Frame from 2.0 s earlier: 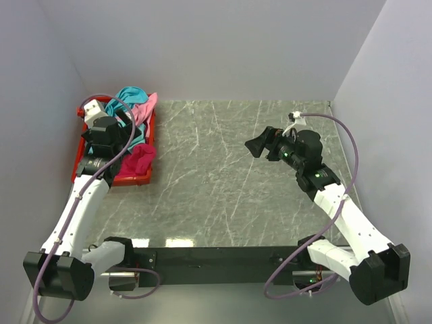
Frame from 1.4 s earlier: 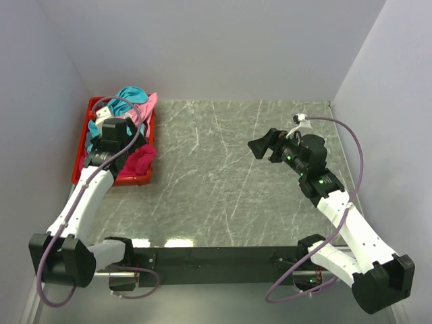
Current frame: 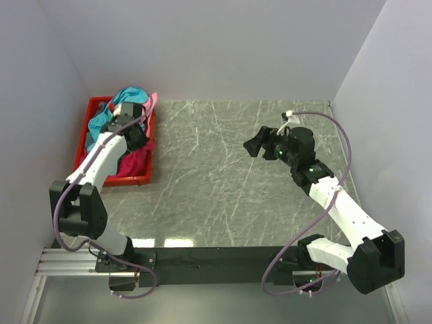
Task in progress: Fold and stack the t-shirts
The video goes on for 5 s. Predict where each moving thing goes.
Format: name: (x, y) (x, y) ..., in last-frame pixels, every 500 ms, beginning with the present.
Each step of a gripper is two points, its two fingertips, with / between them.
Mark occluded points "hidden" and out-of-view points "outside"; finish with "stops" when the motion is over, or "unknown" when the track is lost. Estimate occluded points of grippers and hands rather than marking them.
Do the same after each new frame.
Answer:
crimson t-shirt: (123, 159) (121, 137) (119, 125) (127, 110) (145, 92) (174, 91) (195, 140) (199, 155) (199, 155) (199, 154) (209, 152)
mint green t-shirt: (105, 148) (103, 132) (100, 136) (102, 140) (108, 143) (116, 145) (122, 146) stops
robot's left gripper: (141, 146)/(141, 146) (131, 93)/(131, 93) (104, 61)/(104, 61) (105, 22)/(105, 22) outside outside (191, 80)/(205, 71) (186, 132)/(206, 133) (177, 161)/(197, 163) (190, 162)/(190, 162) (228, 98)/(228, 98)
robot's right gripper: (245, 143)/(261, 144) (242, 143)/(259, 143) (232, 138)/(249, 136) (220, 119)/(236, 115) (220, 116)/(237, 111) (253, 109)/(274, 110) (262, 120)/(282, 122) (256, 123)/(276, 125) (256, 124)/(275, 126) (258, 127)/(277, 129) (261, 125)/(282, 127)

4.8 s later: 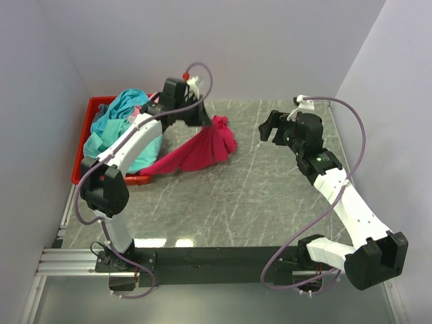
crimson t-shirt: (200, 150) (226, 156) (231, 162) (226, 165) (225, 165) (211, 162) (206, 164) (207, 167) (207, 165) (205, 163) (206, 157)
robot's left gripper: (213, 124)/(213, 124) (230, 100)/(230, 100) (193, 163)/(211, 161) (225, 143)/(243, 147) (228, 165)/(233, 167) (199, 143)/(199, 143) (184, 148)/(205, 144) (206, 145)/(226, 147) (211, 144)/(216, 144) (176, 121)/(176, 121) (170, 123)/(170, 123)
robot's right gripper: (260, 126)/(280, 128) (262, 125)/(282, 128) (256, 134)/(275, 137) (260, 141)/(277, 148) (264, 143)/(281, 151) (258, 148)/(275, 155) (249, 153)/(266, 158) (250, 152)/(267, 157) (243, 158)/(260, 160) (226, 168)/(241, 167) (215, 176)/(228, 173)

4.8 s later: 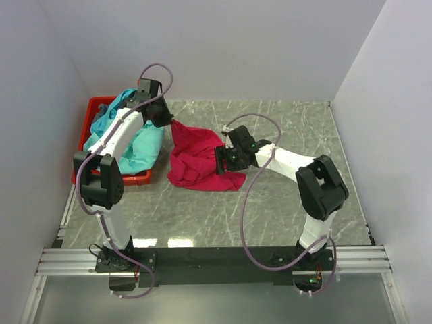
crimson t-shirt: (202, 160) (213, 151) (224, 141) (229, 147) (231, 156) (231, 156) (230, 156) (232, 158) (234, 160) stops
robot's left gripper: (173, 122)/(173, 122) (162, 120)/(162, 120) (150, 118)/(150, 118) (159, 149)/(159, 149) (159, 152)/(159, 152) (157, 153)/(157, 153) (157, 154)/(157, 154) (157, 151)/(157, 151) (154, 153)/(154, 153) stops
robot's right gripper: (217, 173)/(231, 170) (220, 178)/(220, 178) (276, 135)/(276, 135) (286, 177)/(294, 178) (260, 136)/(273, 138) (246, 144)/(257, 145) (243, 152)/(244, 152) (253, 130)/(253, 130) (249, 188)/(263, 184) (246, 180)/(256, 178) (245, 195)/(256, 193)

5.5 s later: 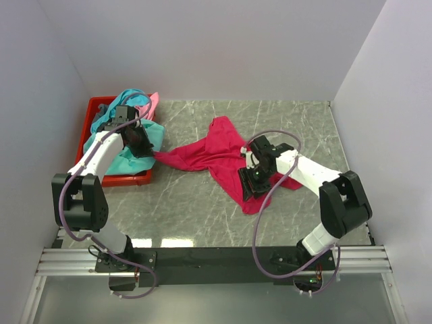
crimson t-shirt: (236, 162) (236, 162) (235, 161) (233, 153) (246, 125) (247, 111) (244, 123) (240, 145) (243, 117) (246, 98) (243, 131)
robot's left gripper: (154, 154)/(154, 154) (155, 156)/(155, 156) (156, 157)/(156, 157) (154, 146)/(154, 146) (151, 89)/(151, 89) (151, 62)/(151, 62) (130, 38)/(130, 38) (141, 34)/(141, 34) (173, 38)/(173, 38) (159, 29)/(159, 29) (186, 161)/(186, 161)
robot's right gripper: (244, 201)/(254, 198) (243, 206)/(252, 203) (248, 208)/(248, 208) (269, 166)/(269, 166) (319, 90)/(319, 90) (340, 73)/(340, 73) (393, 81)/(393, 81) (374, 80)/(374, 80) (343, 76)/(343, 76) (363, 66)/(363, 66) (329, 134)/(329, 134)

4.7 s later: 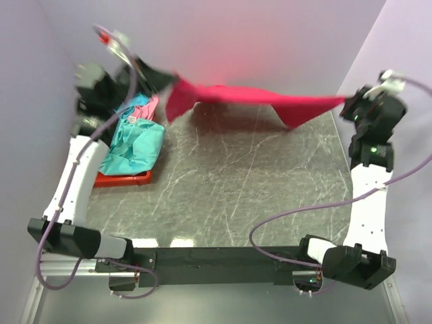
crimson t-shirt: (246, 100) (242, 146) (240, 154) (239, 161) (238, 166) (229, 166) (226, 165) (226, 165) (225, 166) (221, 167) (221, 167)
robot's left gripper: (179, 78)/(179, 78) (183, 172)/(183, 172) (171, 197)/(185, 194) (192, 153)/(209, 150) (210, 152)/(225, 147) (189, 155)/(203, 145) (196, 147)/(211, 139) (195, 148)/(210, 139) (193, 148)/(208, 140) (192, 156)/(207, 148) (192, 155)/(207, 147)
robot's right gripper: (348, 99)/(348, 99) (330, 138)/(330, 138) (322, 172)/(323, 172) (313, 165)/(324, 169) (299, 149)/(308, 152) (298, 142)/(306, 145) (291, 147)/(298, 150) (286, 152)/(292, 154) (280, 151)/(280, 151) (242, 155)/(246, 154) (259, 136)/(265, 136)

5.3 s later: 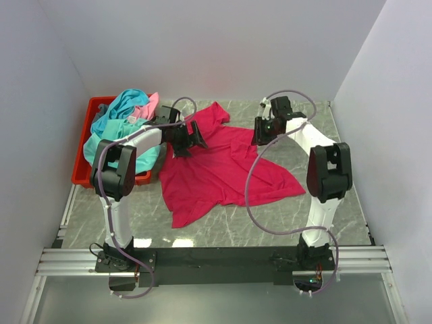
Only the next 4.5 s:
crimson t-shirt: (221, 167) (221, 167) (221, 167) (222, 166) (226, 164) (229, 163) stops
robot's left gripper: (192, 155)/(207, 147) (191, 158)/(206, 150) (190, 160)/(206, 152) (190, 160)/(206, 152) (190, 160)/(205, 152) (170, 162)/(189, 156) (159, 207)/(178, 201) (166, 222)/(183, 218) (166, 225)/(179, 222) (174, 224)/(174, 224)
robot's right gripper: (252, 144)/(258, 144) (245, 145)/(252, 145) (246, 147)/(246, 147) (288, 127)/(288, 127) (295, 106)/(309, 107) (281, 143)/(295, 144) (274, 155)/(287, 157) (271, 159)/(284, 161) (271, 162)/(283, 165) (272, 165)/(284, 167)

